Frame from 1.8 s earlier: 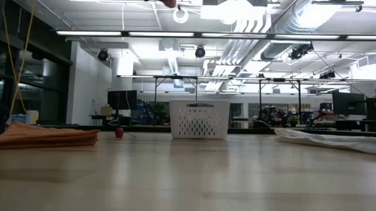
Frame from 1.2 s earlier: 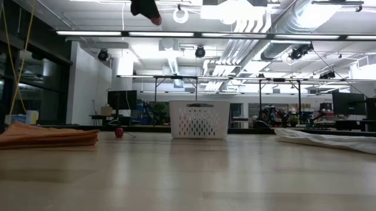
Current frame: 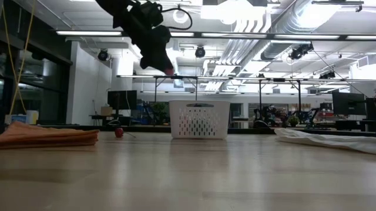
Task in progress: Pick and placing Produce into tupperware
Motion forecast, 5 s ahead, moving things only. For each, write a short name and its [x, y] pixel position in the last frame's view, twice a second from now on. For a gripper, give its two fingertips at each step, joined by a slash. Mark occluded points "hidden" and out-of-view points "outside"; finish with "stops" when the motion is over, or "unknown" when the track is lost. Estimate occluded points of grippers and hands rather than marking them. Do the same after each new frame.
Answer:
small pink fruit: [169, 70] [183, 76] [183, 95] [184, 94] [185, 94] [187, 128] [187, 131] stops
robot's left gripper: [169, 73]/[172, 69] [184, 78]/[187, 73] [185, 97]/[188, 94] [186, 96]/[189, 93] [187, 96]/[190, 92] [186, 97]/[191, 89] [186, 88]/[192, 79] [185, 58]/[186, 56] [165, 33]/[165, 32] [130, 10]/[130, 10] [93, 18]/[93, 18]

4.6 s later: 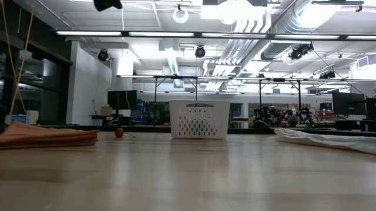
robot's left gripper: [122, 8]/[122, 8] [88, 25]/[88, 25] [72, 79]/[72, 78] [88, 90]/[88, 89] [102, 98]/[102, 97] [105, 106]/[105, 102] [107, 111]/[103, 110] [109, 120]/[103, 119] [114, 119]/[107, 119] [113, 121]/[105, 122] [122, 125]/[113, 127]

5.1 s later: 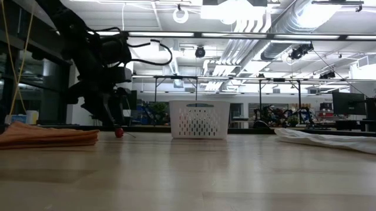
red cherry with stem: [119, 132] [119, 132] [119, 132] [119, 132] [118, 132] [117, 132] [117, 133] [119, 132] [127, 126] [132, 117] [136, 106]
robot's left gripper: [123, 126]/[114, 128] [123, 130]/[113, 132] [122, 134]/[111, 136] [122, 134]/[111, 136] [120, 134]/[113, 135] [121, 133]/[114, 134] [121, 134]/[114, 135] [120, 137]/[116, 137] [123, 135]/[121, 135] [140, 116]/[139, 115] [137, 109]/[135, 108]

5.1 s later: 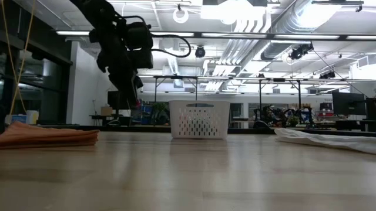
red cherry with stem: [136, 104] [138, 85] [142, 64] [150, 35] [153, 12] [160, 9] [167, 6] [168, 6] [175, 17] [183, 27] [191, 32]
robot's left gripper: [137, 107]/[136, 106] [141, 88]/[140, 86] [140, 70]/[140, 68] [152, 38]/[152, 35] [154, 17]/[154, 14] [169, 6]/[170, 3] [170, 10]/[171, 7] [169, 10]/[171, 8] [177, 19]/[178, 17] [185, 37]/[187, 35] [194, 34]/[195, 32]

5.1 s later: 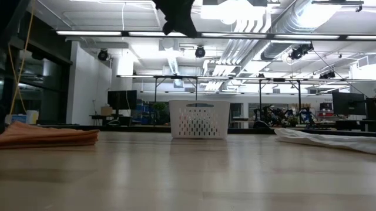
red cherry with stem: [193, 33] [192, 51] [192, 69] [197, 81] [200, 91] [199, 96] [196, 106] [195, 111] [194, 117] [193, 132] [193, 132]
robot's left gripper: [194, 37]/[196, 35] [193, 53]/[194, 52] [194, 72]/[196, 70] [195, 89]/[196, 87] [201, 95]/[202, 93] [198, 102]/[199, 100] [199, 112]/[201, 111] [199, 117]/[200, 116] [198, 118]/[201, 116] [193, 119]/[198, 115] [210, 85]/[213, 81]

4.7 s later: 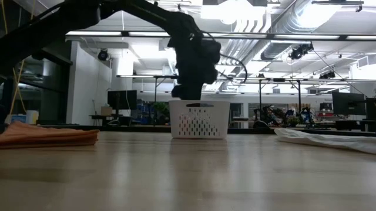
robot's left gripper: [191, 114]/[196, 110] [208, 71]/[209, 69] [208, 22]/[208, 22] outside outside outside outside outside outside outside outside

